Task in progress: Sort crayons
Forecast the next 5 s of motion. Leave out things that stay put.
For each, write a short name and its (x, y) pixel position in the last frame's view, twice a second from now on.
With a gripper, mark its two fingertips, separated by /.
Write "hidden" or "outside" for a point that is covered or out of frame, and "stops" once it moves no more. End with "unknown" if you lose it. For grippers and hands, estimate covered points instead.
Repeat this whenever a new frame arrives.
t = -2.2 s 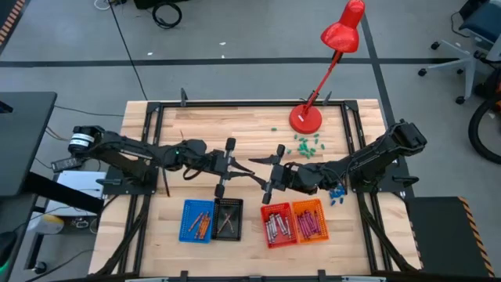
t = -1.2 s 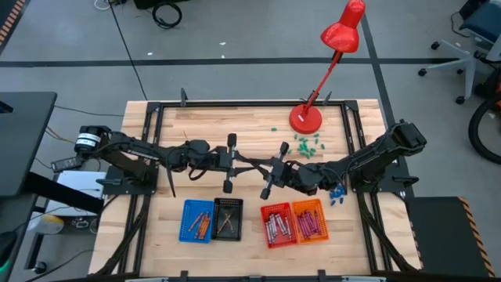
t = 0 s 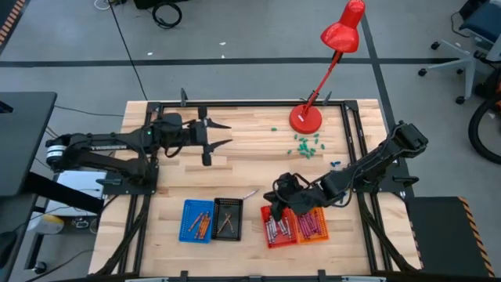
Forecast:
robot's left gripper: (232, 128)/(233, 140) (228, 123)/(229, 134) (229, 134)/(228, 145) (226, 140)/(225, 151) (222, 143)/(222, 153) stops
robot's right gripper: (263, 196)/(264, 195) (265, 192)/(265, 191) (261, 187)/(261, 186) (247, 195)/(246, 192) (247, 196)/(247, 189) (249, 199)/(248, 192) (250, 198)/(249, 191) (251, 198)/(250, 194) (251, 195)/(250, 195) (251, 194)/(251, 193) (257, 191)/(257, 190)

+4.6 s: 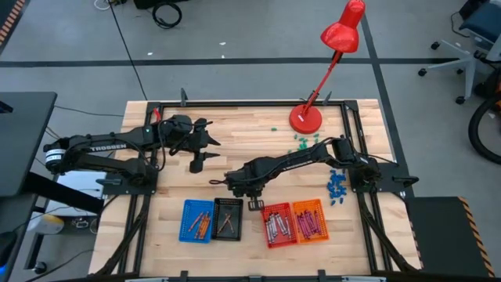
robot's left gripper: (220, 145)/(219, 155) (221, 144)/(220, 154) (221, 144)/(220, 154) (223, 136)/(223, 146) (226, 131)/(226, 142) (226, 131)/(226, 142) (226, 131)/(226, 142) (227, 132)/(227, 143) (230, 130)/(231, 142) (211, 121)/(213, 132) (187, 115)/(191, 125)
robot's right gripper: (251, 193)/(251, 193) (262, 192)/(262, 191) (278, 211)/(278, 210) (281, 223)/(282, 222) (278, 225)/(280, 224) (278, 228)/(279, 227) (279, 230)/(283, 225) (274, 209)/(276, 205) (269, 182)/(270, 178) (286, 143)/(287, 141) (305, 119)/(305, 118)

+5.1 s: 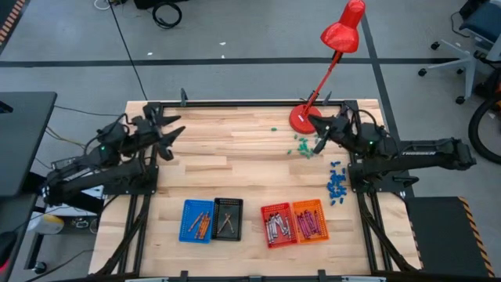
robot's left gripper: (183, 116)/(187, 126) (176, 121)/(180, 130) (182, 125)/(187, 133) (187, 130)/(192, 137) stops
robot's right gripper: (307, 116)/(308, 116) (309, 122)/(309, 121) (318, 127)/(319, 126) (317, 130)/(317, 130) (319, 127)/(320, 126) stops

